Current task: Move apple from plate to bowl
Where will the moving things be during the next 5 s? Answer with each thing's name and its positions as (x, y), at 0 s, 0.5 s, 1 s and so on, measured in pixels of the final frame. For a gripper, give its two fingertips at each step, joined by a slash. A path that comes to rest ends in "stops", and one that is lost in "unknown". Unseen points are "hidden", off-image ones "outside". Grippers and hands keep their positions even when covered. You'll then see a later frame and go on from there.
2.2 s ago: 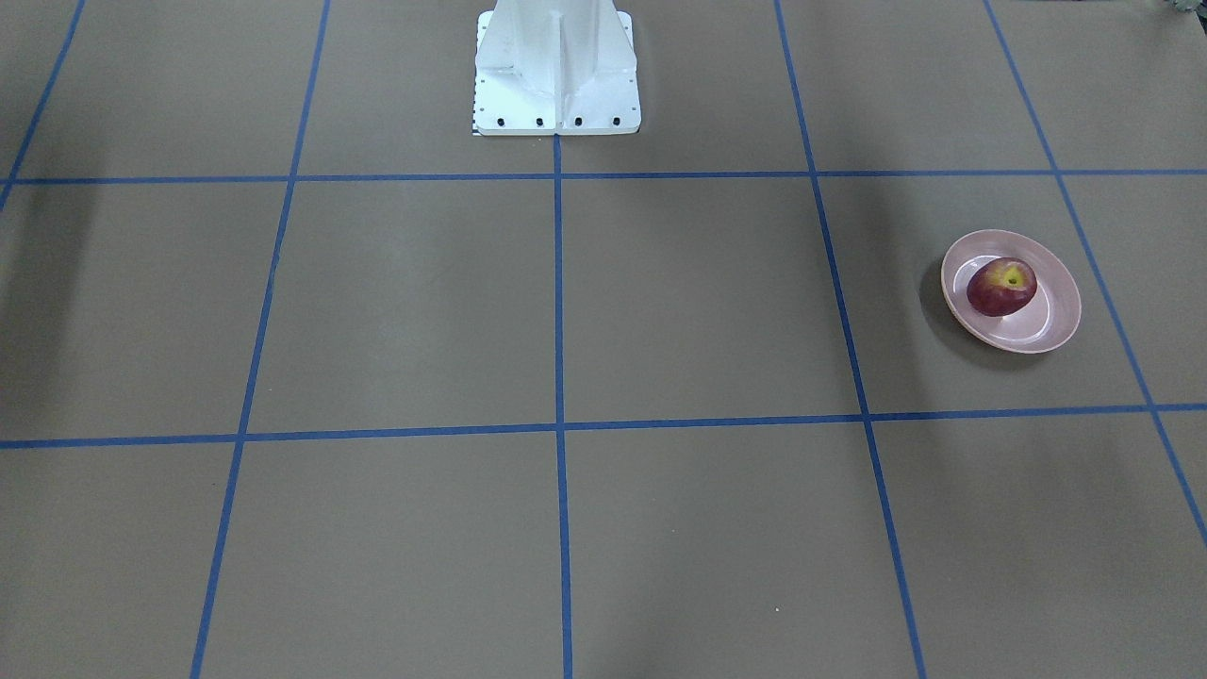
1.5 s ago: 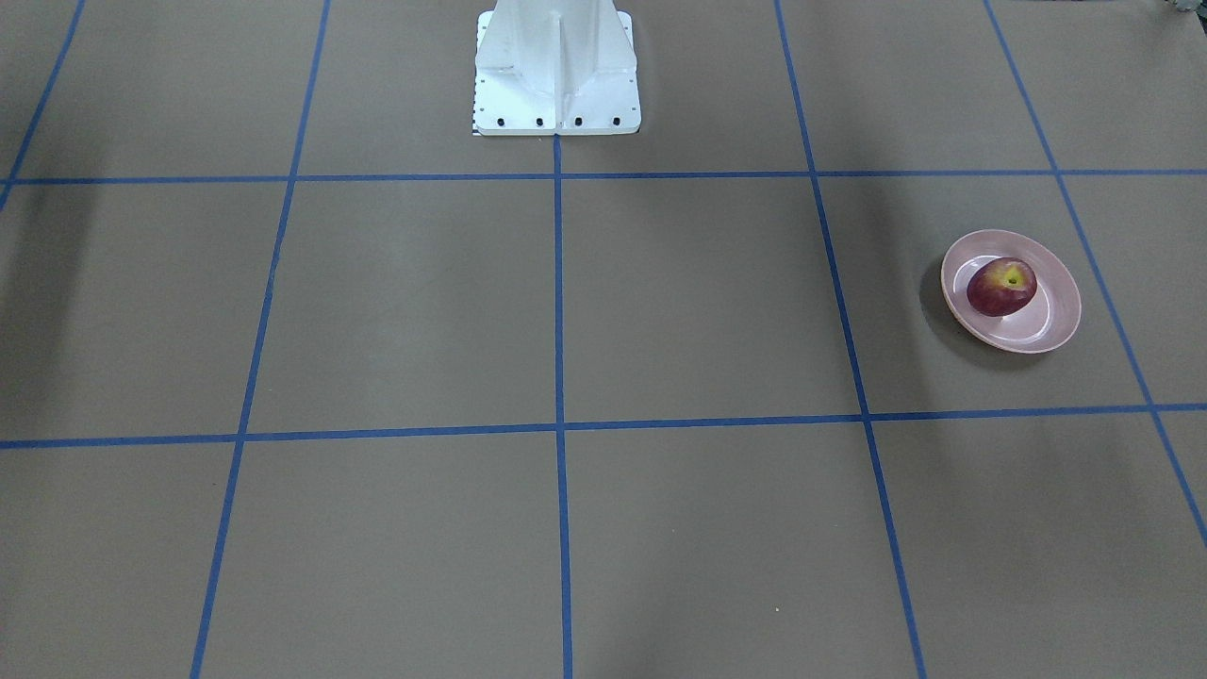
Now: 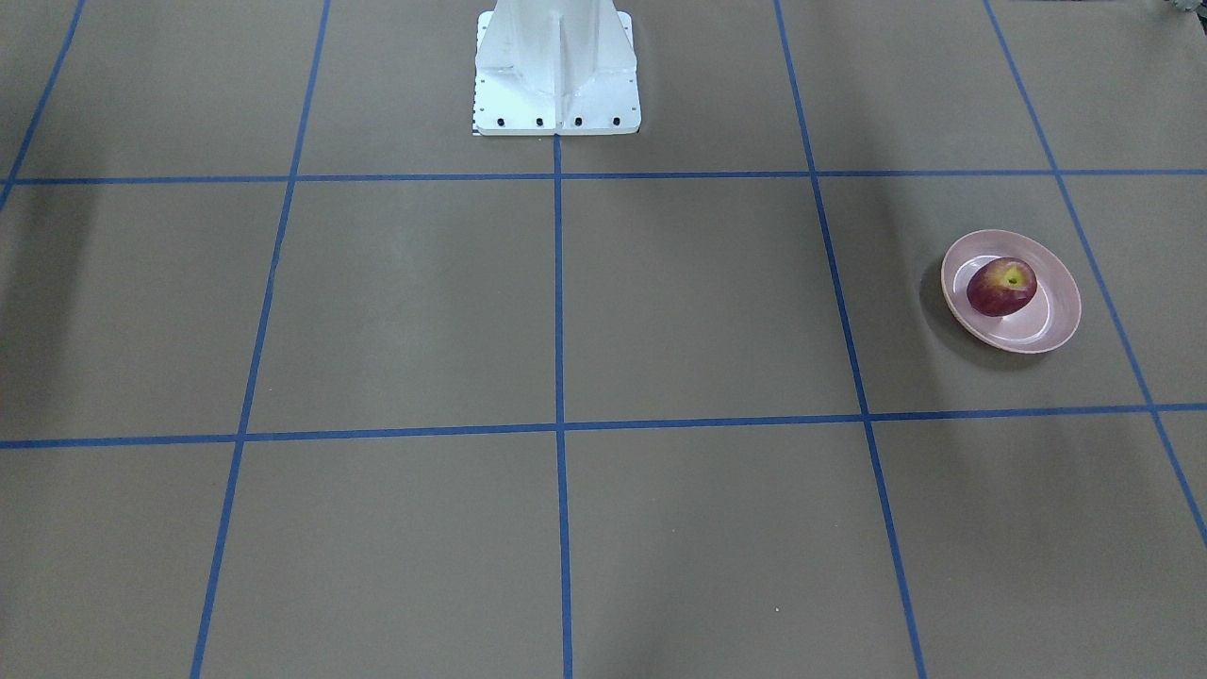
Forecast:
robot's right gripper: outside outside outside outside outside outside outside outside outside (130, 432)/(127, 433) (414, 371)/(411, 372)

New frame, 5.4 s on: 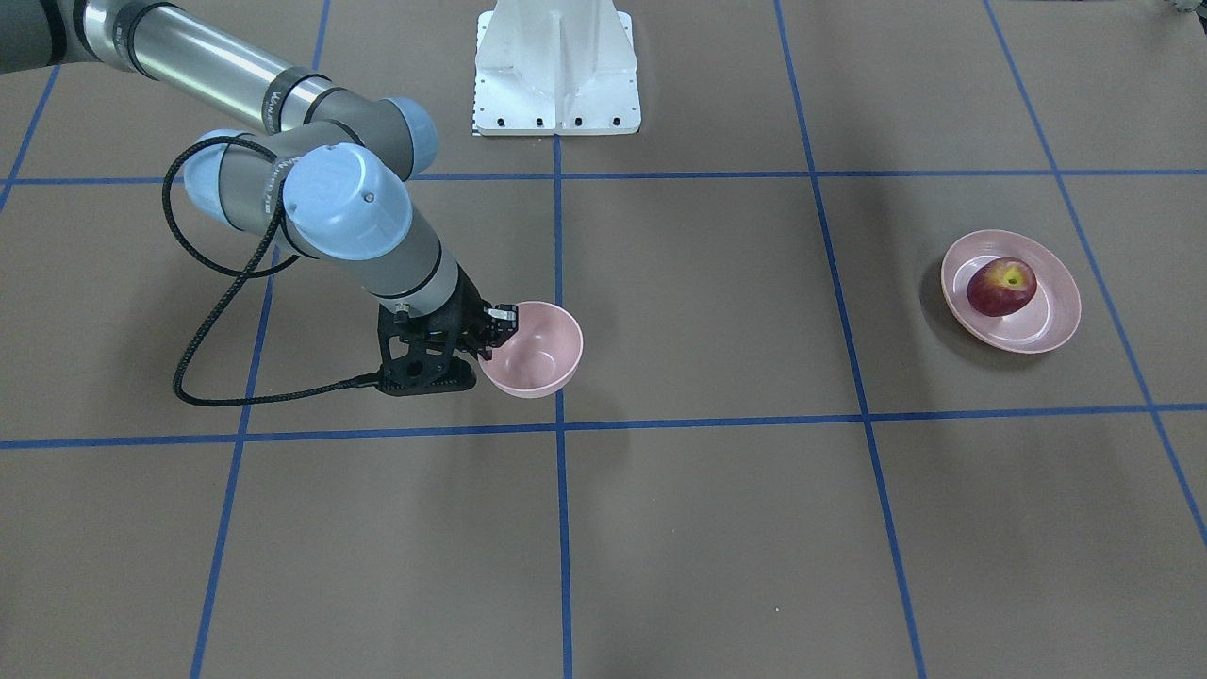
small pink bowl: (530, 349) (539, 355) (549, 362) (558, 368) stops
robot's left gripper: outside outside outside outside outside (1129, 290)/(1064, 295) (1070, 290)/(1008, 297) (1049, 287)/(988, 293) (1049, 284)/(988, 290) (1044, 284)/(984, 290) (1033, 285)/(973, 291)
robot's right gripper: (484, 351)/(481, 351) (510, 354)/(507, 355) (516, 362)/(512, 363) (536, 364)/(493, 371) (489, 360)/(416, 370) (361, 380)/(287, 389) (316, 389)/(241, 399) stops

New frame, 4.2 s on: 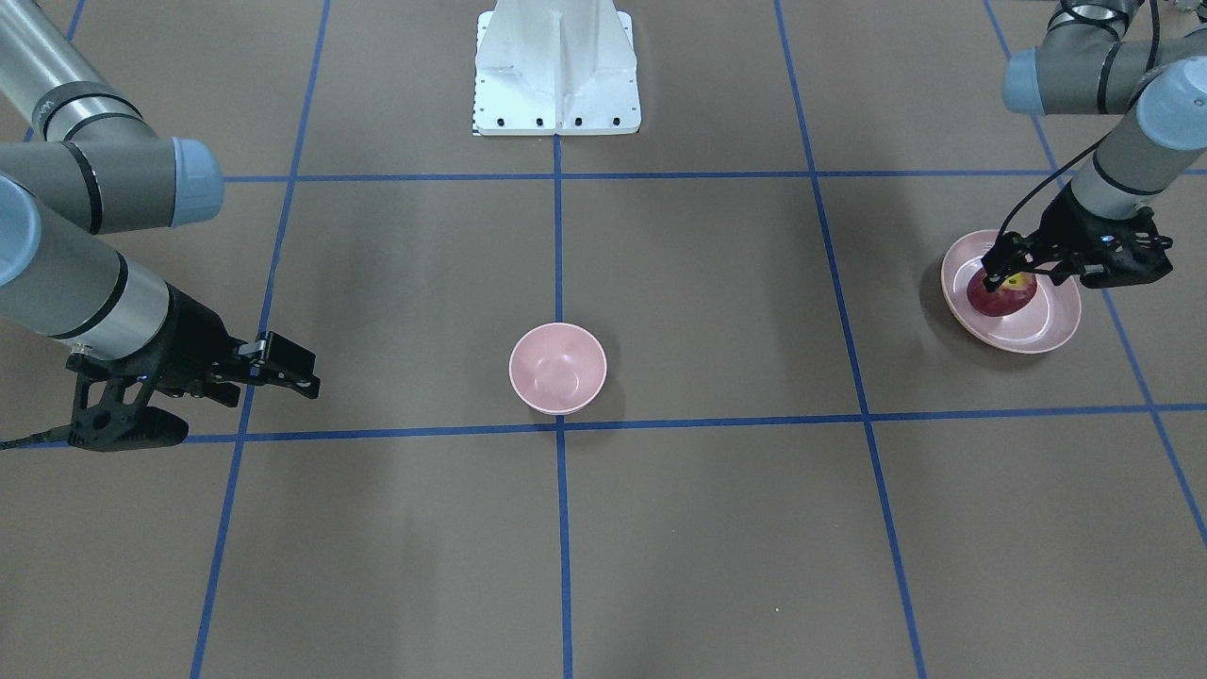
red apple: (1001, 287) (1001, 287) (1005, 286) (1013, 283) (1022, 281) (894, 293) (758, 305) (679, 320) (615, 337) (556, 353) (558, 353)
robot's left gripper: (1049, 283)/(988, 290) (1041, 285)/(980, 291) (1026, 286)/(967, 291) (1014, 284)/(965, 288) (1035, 279)/(985, 285) (937, 293)/(879, 306) (725, 299)/(666, 318) (605, 350)/(547, 372) (583, 347)/(528, 366) stops
robot's right gripper: (317, 389)/(242, 399) (316, 388)/(242, 398) (315, 388)/(240, 398) (310, 389)/(236, 398) (280, 397)/(205, 404) (207, 408)/(130, 418) (60, 402)/outside outside outside outside outside

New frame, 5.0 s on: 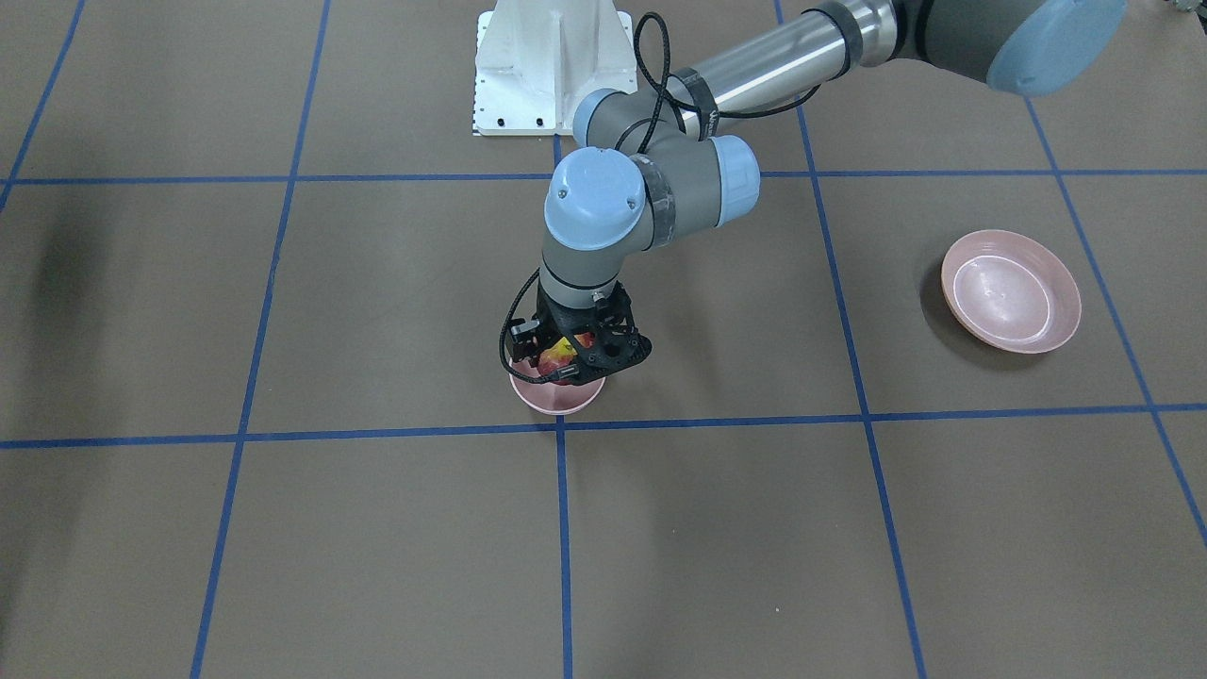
robot's left gripper: (586, 346)/(532, 365) (584, 347)/(531, 366) (582, 350)/(528, 369) (582, 356)/(530, 376) (579, 363)/(526, 385) (579, 356)/(516, 382) (630, 347)/(562, 368) (870, 339)/(793, 340) (1177, 321)/(1089, 312) outside outside

